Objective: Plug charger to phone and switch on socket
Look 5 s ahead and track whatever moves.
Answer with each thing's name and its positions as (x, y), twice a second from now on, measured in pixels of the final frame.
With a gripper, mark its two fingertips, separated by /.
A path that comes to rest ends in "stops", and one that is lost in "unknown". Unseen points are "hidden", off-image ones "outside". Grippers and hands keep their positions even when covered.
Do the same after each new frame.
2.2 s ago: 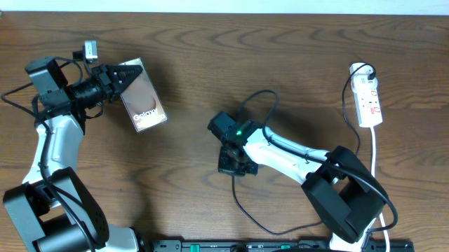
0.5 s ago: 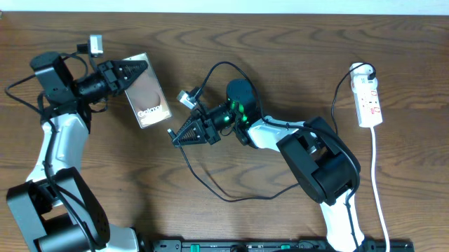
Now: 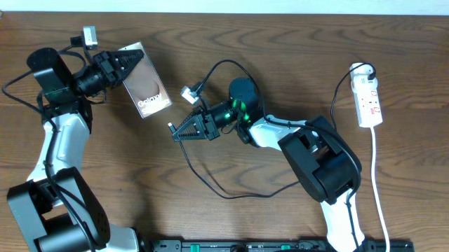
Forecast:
Galaxy smartphone: (145, 80) (156, 79) (157, 82) (163, 83) (163, 83) (164, 82) (163, 81) (163, 80) (161, 79) (157, 83) (147, 101)
black charging cable: (289, 186) (288, 185) (288, 183) (288, 183) (288, 183) (288, 182) (288, 181) (288, 180) (287, 179) (287, 178) (286, 173)
robot's left gripper: (141, 54)/(141, 54) (154, 53)/(155, 53) (156, 56)/(156, 55) (162, 56)/(163, 56) (163, 56)/(163, 56) (165, 56)/(165, 55) (165, 55)/(165, 55) (163, 53)/(164, 53) (163, 53)/(163, 53) (150, 56)/(150, 55) (131, 69)/(131, 68)
robot's right gripper: (175, 137)/(175, 137) (174, 136)/(174, 136) (178, 130)/(178, 130) (178, 130)/(178, 130) (178, 130)/(178, 130) (177, 129)/(177, 129) (177, 128)/(177, 128) (176, 124)/(176, 124) (175, 119)/(175, 119) (178, 108)/(182, 111) (210, 99)/(224, 110)

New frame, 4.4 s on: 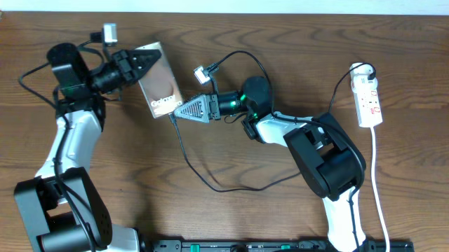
Galaxy smartphone: (159, 80) (149, 98) (145, 114) (167, 126) (176, 131) (176, 131) (174, 134) (172, 135) (171, 136) (176, 134) (177, 134)
black charging cable: (287, 178) (287, 174) (288, 172) (297, 183) (300, 188) (300, 188) (300, 188) (300, 188) stops
robot's left gripper: (157, 54)/(158, 54) (128, 64)/(128, 63) (147, 95)/(147, 95) (176, 107)/(177, 107) (177, 114)/(178, 114) (177, 114)/(178, 113) (176, 116)/(180, 113) (173, 120)/(181, 113) (162, 121)/(174, 112) (157, 123)/(171, 114) (143, 125)/(163, 112)
robot's right gripper: (177, 112)/(177, 110) (202, 94)/(212, 101) (240, 85)/(271, 88) (246, 89)/(279, 91) stops

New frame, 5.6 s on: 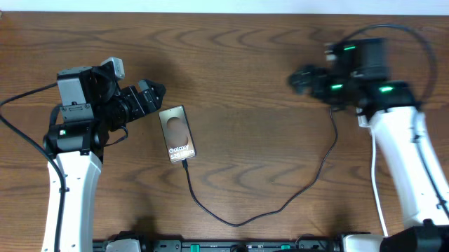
robot's left gripper: (139, 98)/(164, 88) (139, 98)/(164, 88) (138, 98)/(164, 87) (137, 100)/(163, 89) (137, 100)/(163, 89) (137, 100)/(163, 89) (137, 101)/(163, 90) (137, 101)/(163, 90) (137, 102)/(163, 91) (137, 103)/(163, 91) (139, 108)/(164, 96)
robot's right gripper: (279, 82)/(309, 91) (388, 79)/(414, 95) (368, 77)/(390, 87) (354, 82)/(376, 89) (351, 83)/(374, 90) (349, 82)/(372, 89) (355, 79)/(379, 88) (352, 80)/(375, 89) (350, 81)/(373, 91) (377, 82)/(403, 96) (399, 50)/(437, 67)

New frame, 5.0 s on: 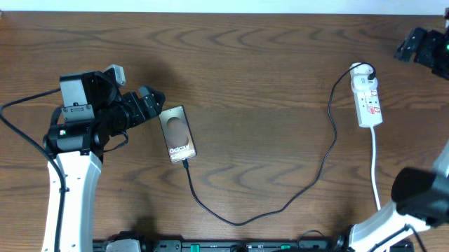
robot's left gripper: (139, 108)/(164, 96) (139, 108)/(164, 96) (139, 108)/(164, 96) (130, 111)/(158, 99) (106, 120)/(140, 117) (115, 143)/(150, 142) stops
robot's right gripper: (399, 50)/(437, 67) (405, 43)/(448, 61) (405, 43)/(448, 61) (405, 43)/(448, 61) (405, 43)/(448, 61) (405, 44)/(448, 61) (405, 43)/(448, 61) (405, 43)/(448, 61) (405, 43)/(448, 61) (357, 39)/(401, 44) (324, 132)/(359, 133)

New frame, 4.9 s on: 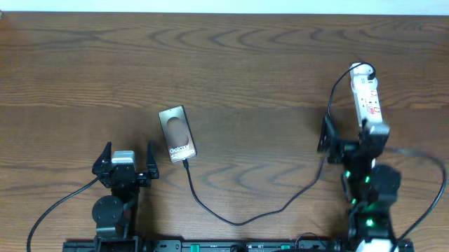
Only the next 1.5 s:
robot's right gripper: (325, 121)/(361, 121) (331, 141)/(368, 144) stops

